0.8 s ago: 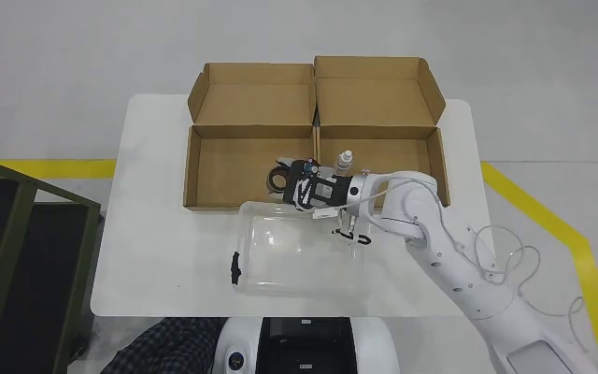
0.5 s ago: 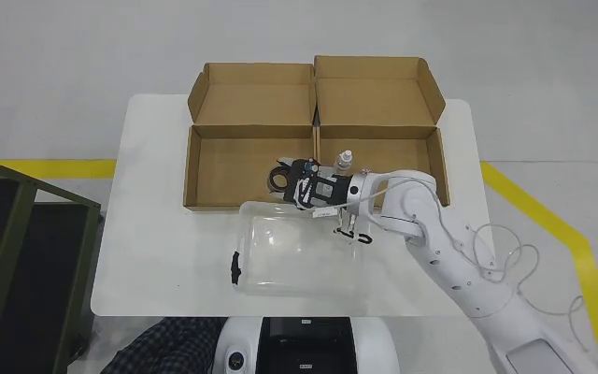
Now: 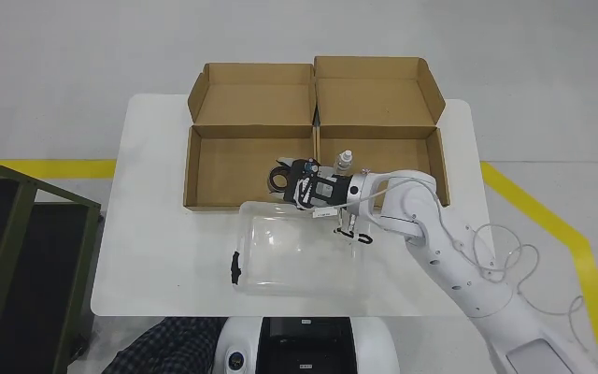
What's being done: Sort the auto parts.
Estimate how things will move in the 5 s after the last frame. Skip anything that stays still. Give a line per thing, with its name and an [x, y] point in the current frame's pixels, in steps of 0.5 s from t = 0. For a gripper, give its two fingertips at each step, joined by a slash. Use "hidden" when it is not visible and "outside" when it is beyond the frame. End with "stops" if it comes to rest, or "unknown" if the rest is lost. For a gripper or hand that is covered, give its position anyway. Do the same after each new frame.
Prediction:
black cylindrical sleeve: [278, 179] [278, 180] [278, 174] [284, 161] [288, 156] [291, 156] [294, 157] stops
robot's right gripper: [272, 193]/[279, 165] [271, 193]/[279, 165] [270, 187]/[279, 158] [276, 173]/[287, 147] [277, 164]/[289, 142] [279, 163]/[292, 144] [283, 162]/[295, 144] [278, 170]/[299, 139] [265, 169]/[298, 118] [299, 171]/[344, 114] [367, 182]/[424, 141]

